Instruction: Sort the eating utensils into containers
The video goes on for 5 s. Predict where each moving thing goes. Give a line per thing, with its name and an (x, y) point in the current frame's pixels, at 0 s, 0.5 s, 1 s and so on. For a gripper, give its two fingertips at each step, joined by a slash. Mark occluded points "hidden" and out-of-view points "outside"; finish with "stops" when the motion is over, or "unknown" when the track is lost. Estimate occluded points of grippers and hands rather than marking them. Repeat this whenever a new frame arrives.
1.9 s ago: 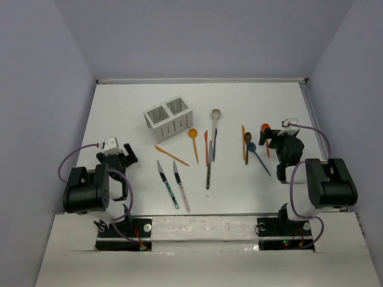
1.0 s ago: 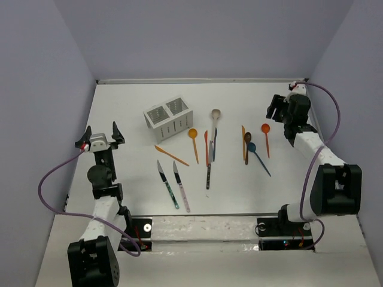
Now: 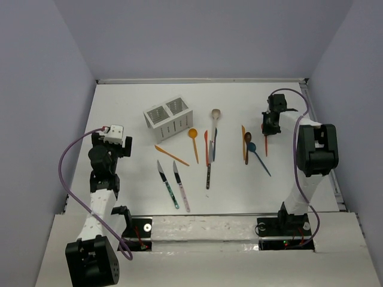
red-orange spoon: (265, 136) (213, 93) (177, 80) (171, 97) (170, 105) stops
beige spoon: (215, 124) (215, 124) (215, 124) (215, 124) (215, 124) (215, 124) (211, 111) (205, 90) (188, 74) (170, 88) (172, 100)
blue plastic knife: (215, 144) (215, 144) (215, 144) (215, 144) (215, 144) (215, 144) (220, 144) (230, 145) (236, 145) stops
robot's right gripper: (267, 134)/(267, 134) (228, 93)/(228, 93) (167, 83)/(167, 83) (168, 94)/(169, 94) (183, 88)/(194, 84) (210, 117)/(224, 115) (213, 123)/(218, 122) (215, 120)/(216, 120) (180, 70)/(181, 70) (166, 92)/(167, 91) (170, 106)/(176, 100)

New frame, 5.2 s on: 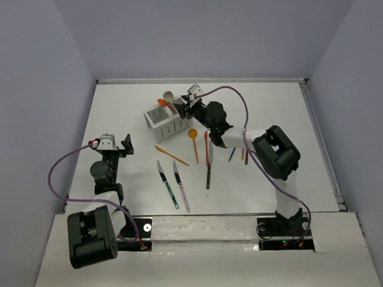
blue spoon: hidden (258, 157) (258, 157) (258, 157) (256, 159) (230, 109) (175, 84) (177, 100) stops
robot's right gripper: (173, 103)/(181, 96) (230, 111)/(241, 110) (249, 148)/(262, 147) (253, 157)/(261, 156) (256, 155)/(256, 155) (227, 108)/(227, 108) (173, 83)/(173, 83) (173, 98)/(178, 95) (209, 95)/(222, 93) (244, 148)/(250, 149) (246, 148)/(250, 149)

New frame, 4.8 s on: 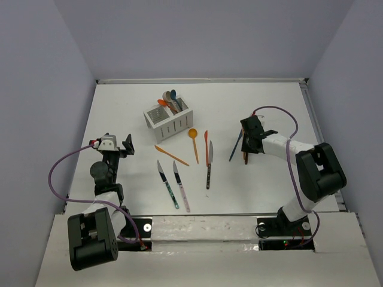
dark brown wooden spoon: (247, 146) (247, 146) (250, 144) (192, 79) (172, 92) (172, 103) (174, 108) (174, 108) (174, 108) (174, 108) hidden
yellow-orange plastic knife: (244, 142) (244, 142) (244, 142) (244, 142) (244, 142) (244, 142) (244, 142) (244, 142) (246, 141) (241, 112) (192, 101)
robot's left gripper: (108, 133)/(129, 134) (108, 132)/(129, 133) (108, 132)/(130, 133) (106, 123)/(127, 124) (116, 137)/(135, 137) (116, 137)/(135, 137) (116, 136)/(135, 137) (114, 137)/(133, 137) (106, 114)/(127, 117) (116, 134)/(136, 138) (111, 134)/(130, 135)
robot's right gripper: (245, 149)/(250, 149) (246, 148)/(249, 148) (250, 144)/(250, 144) (189, 75)/(189, 75) (170, 95)/(170, 95) (171, 105)/(178, 99) (207, 96)/(220, 93) (239, 144)/(250, 144) (246, 141)/(246, 141) (248, 121)/(248, 121) (156, 73)/(156, 73)

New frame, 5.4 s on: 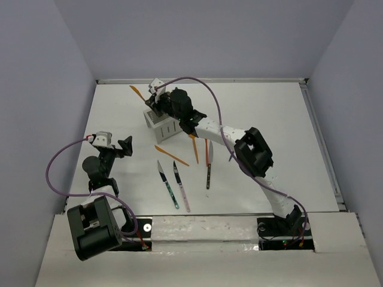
yellow-orange plastic knife: (144, 99) (148, 111) (149, 114) (150, 115) (150, 115) (150, 115) (150, 115) (150, 115) hidden (150, 115) (150, 115)
blue plastic knife: (236, 145) (236, 145) (236, 145) (236, 145) (236, 145) (238, 145) (216, 121) (165, 92) (143, 106) (148, 112) (150, 114)
robot's right gripper: (144, 102)/(144, 102) (150, 114)/(150, 114) (151, 118)/(155, 111) (202, 111)/(213, 109) (232, 143)/(243, 145) (235, 143)/(236, 143) (228, 119)/(228, 119) (153, 90)/(153, 90) (142, 107)/(142, 107) (149, 111)/(152, 107) (158, 115)/(167, 106)

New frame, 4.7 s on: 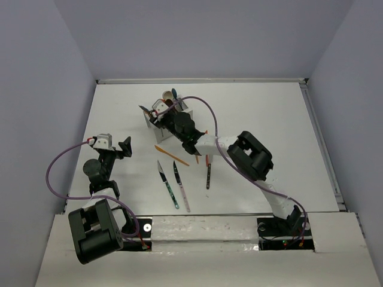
steel knife with dark handle: (209, 165) (209, 165) (209, 165) (209, 165) (217, 161) (165, 104) (150, 96) (149, 104) (147, 112) stops
red-orange plastic knife: (206, 148) (206, 148) hidden (197, 149) stops
robot's left gripper: (109, 134)/(129, 136) (109, 134)/(129, 136) (109, 134)/(129, 137) (109, 134)/(129, 137) (109, 134)/(129, 137) (109, 134)/(129, 137) (115, 122)/(134, 128) (131, 143)/(144, 146) (132, 145)/(144, 148) (131, 144)/(144, 148) (128, 142)/(142, 146)
robot's right gripper: (149, 113)/(156, 105) (170, 116)/(184, 109) (202, 165)/(215, 162) (208, 169)/(211, 168) (217, 168)/(218, 168) (172, 101)/(173, 100) (139, 105)/(139, 104) (146, 107)/(147, 106) (149, 116)/(155, 108) (165, 107)/(176, 99) (197, 139)/(204, 138)

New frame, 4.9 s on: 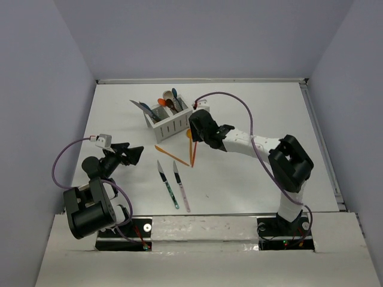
red-orange plastic knife: (195, 149) (195, 149) (195, 149) (197, 151) (206, 155) (213, 157) (214, 157) (216, 152) (175, 106) (142, 101) (147, 110)
robot's right gripper: (194, 133)/(202, 131) (196, 142)/(200, 141) (194, 144)/(199, 143) (195, 146)/(200, 145) (209, 154)/(210, 153) (210, 154)/(213, 153) (211, 158)/(212, 158) (218, 159)/(218, 159) (183, 109)/(183, 109) (143, 102)/(143, 102) (149, 114)/(149, 114)

